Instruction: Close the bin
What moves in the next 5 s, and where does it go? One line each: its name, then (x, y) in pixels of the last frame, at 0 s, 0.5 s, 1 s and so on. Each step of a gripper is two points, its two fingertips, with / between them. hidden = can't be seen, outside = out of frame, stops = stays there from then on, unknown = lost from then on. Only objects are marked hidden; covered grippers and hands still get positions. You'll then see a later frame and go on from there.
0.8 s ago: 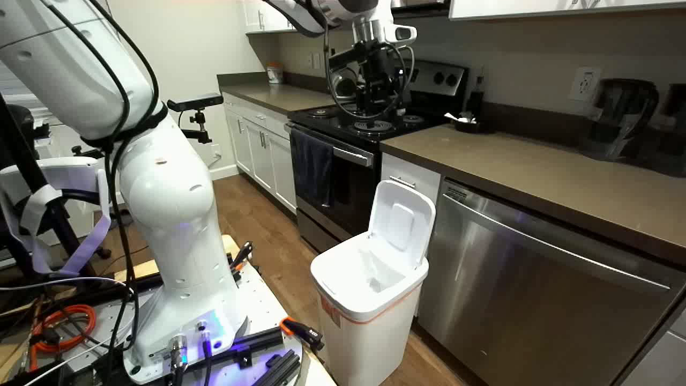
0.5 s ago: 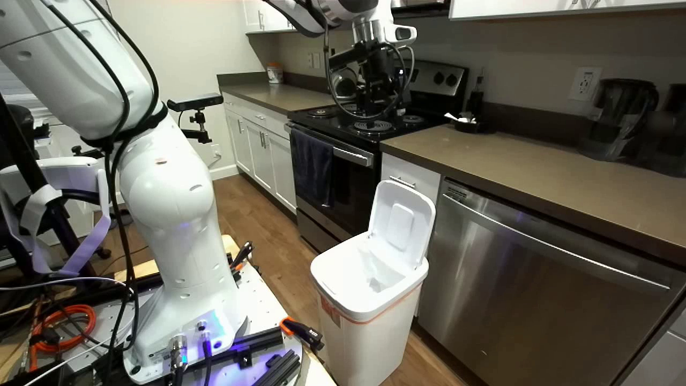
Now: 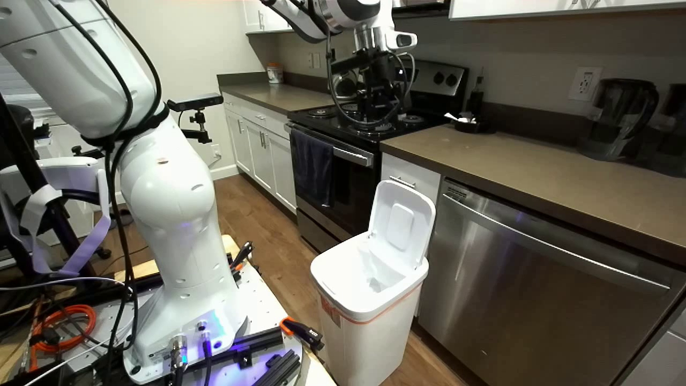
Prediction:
white bin lid: (401, 223) (401, 223) (401, 223) (401, 223) (401, 223) (401, 223) (400, 224) (396, 227) (384, 236) (375, 253) (372, 265)
gripper: (400, 131)/(375, 133) (407, 157)/(383, 153) (405, 186)/(384, 177) (410, 188)/(390, 180) (413, 181)/(393, 173) (411, 187)/(399, 182) (409, 192)/(407, 191) (403, 203)/(401, 202) (389, 228)/(387, 227) (364, 248)/(363, 246) (342, 269)/(341, 268)

